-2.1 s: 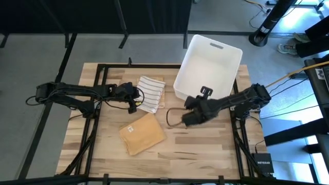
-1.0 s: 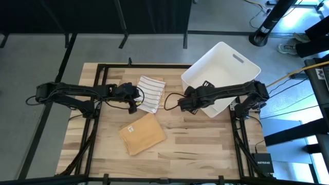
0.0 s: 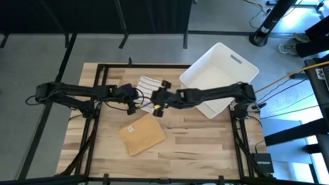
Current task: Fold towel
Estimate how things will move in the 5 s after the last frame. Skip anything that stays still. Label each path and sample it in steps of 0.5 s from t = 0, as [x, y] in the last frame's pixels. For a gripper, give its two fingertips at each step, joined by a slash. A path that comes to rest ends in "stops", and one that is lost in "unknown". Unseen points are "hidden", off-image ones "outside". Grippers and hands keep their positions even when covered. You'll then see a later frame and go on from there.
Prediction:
white striped towel: [149, 95] [149, 96] [151, 102] [152, 104] stops
tan checked towel: [151, 92] [151, 92] hidden [154, 100] stops
robot's left gripper: [140, 98]/[141, 103] [129, 88]/[132, 93] [131, 91]/[134, 96] [144, 80]/[146, 85] [145, 85]/[146, 90] [147, 87]/[147, 91] [147, 90]/[147, 91] [146, 92]/[146, 92] [146, 93]/[146, 93] [146, 95]/[146, 95] [143, 93]/[143, 94]
robot's right gripper: [151, 99]/[154, 92] [152, 106]/[153, 99] [160, 116]/[159, 110] [162, 110]/[162, 104] [163, 109]/[163, 103] [163, 109]/[163, 103] [164, 109]/[163, 102] [164, 105]/[164, 98] [160, 93]/[161, 87] [160, 90]/[161, 84] [159, 88]/[159, 82]

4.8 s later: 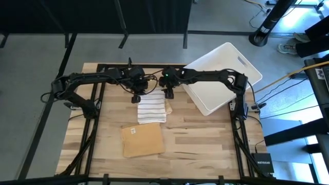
white striped towel: [152, 105] [149, 106] [149, 106] [148, 106] [148, 105] [148, 107] [155, 111] [158, 117] [153, 107] [151, 101] [149, 100]
robot's left gripper: [146, 94]/[146, 94] [142, 92]/[142, 92] [141, 92]/[141, 93] [141, 92]/[141, 93] [139, 91]/[139, 91] [140, 98]/[140, 99] [145, 104]/[145, 105] [148, 111]/[148, 112] [141, 96]/[141, 97] [137, 90]/[137, 91] [134, 88]/[135, 89]
robot's right gripper: [161, 90]/[161, 84] [154, 88]/[154, 82] [155, 89]/[154, 83] [155, 94]/[154, 89] [155, 92]/[155, 92] [159, 94]/[159, 94] [164, 99]/[164, 99] [166, 103]/[166, 102] [161, 92]/[161, 92] [153, 83]/[152, 83] [148, 83]/[148, 80]

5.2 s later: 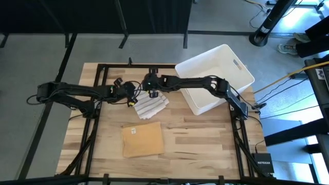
orange towel with white label: [142, 140] [142, 140] [142, 140] [142, 140] [143, 140] [144, 140] [145, 141] [150, 137] [153, 132] stops
robot's left gripper: [132, 87]/[134, 90] [133, 98]/[135, 105] [130, 119]/[130, 125] [127, 129]/[126, 136] [127, 139]/[126, 146] [129, 142]/[128, 148] [129, 141]/[128, 148] [127, 136]/[126, 143] [138, 119]/[138, 126] [157, 109]/[156, 116] [162, 115]/[159, 122]
robot's right gripper: [148, 82]/[148, 78] [157, 98]/[156, 91] [165, 135]/[163, 128] [166, 140]/[169, 133] [161, 140]/[165, 137] [157, 138]/[161, 136] [155, 140]/[157, 139] [160, 133]/[160, 133] [161, 122]/[161, 122] stops

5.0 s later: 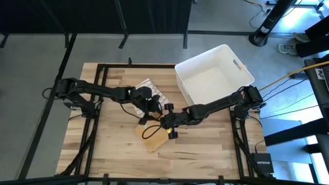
orange towel with white label: [154, 131] [154, 131] [155, 131] [156, 130] [158, 126] [156, 109] [153, 104] [150, 101] [148, 100] stops
robot's left gripper: [163, 115]/[159, 121] [161, 114]/[159, 119] [159, 115]/[159, 115] [158, 116]/[158, 117] [160, 111]/[160, 112] [147, 96]/[147, 96] [143, 89]/[143, 89] [134, 87]/[135, 88] [131, 87]/[132, 88] [134, 86]/[138, 91] [141, 105]/[141, 109]
robot's right gripper: [161, 122]/[161, 122] [161, 121]/[161, 121] [166, 119]/[166, 113] [168, 129]/[169, 120] [171, 118]/[171, 117] [164, 98]/[164, 97] [159, 89]/[159, 89] [150, 85]/[150, 85] [149, 82]/[148, 81] [155, 85]/[155, 77] [176, 108]/[177, 101]

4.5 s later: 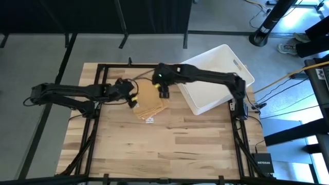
white plastic bin: [214, 79] [214, 79] [213, 79] [212, 79] [211, 78] [210, 78] [210, 77] [209, 77] stops
robot's left gripper: [134, 87]/[138, 92] [141, 106]/[141, 110] [136, 108]/[136, 108] [136, 108]/[136, 108] [137, 106]/[137, 106] [137, 106]/[136, 106] [135, 107]/[135, 107] [128, 106]/[128, 106] stops
robot's right gripper: [156, 86]/[156, 79] [177, 110]/[178, 104] [187, 120]/[187, 120] [198, 133]/[198, 133] [194, 122]/[194, 122] [200, 118]/[200, 118] [203, 115]/[203, 115] [202, 115]/[202, 114] [201, 110]/[201, 109] [200, 113]/[200, 112] [200, 114]/[200, 113]

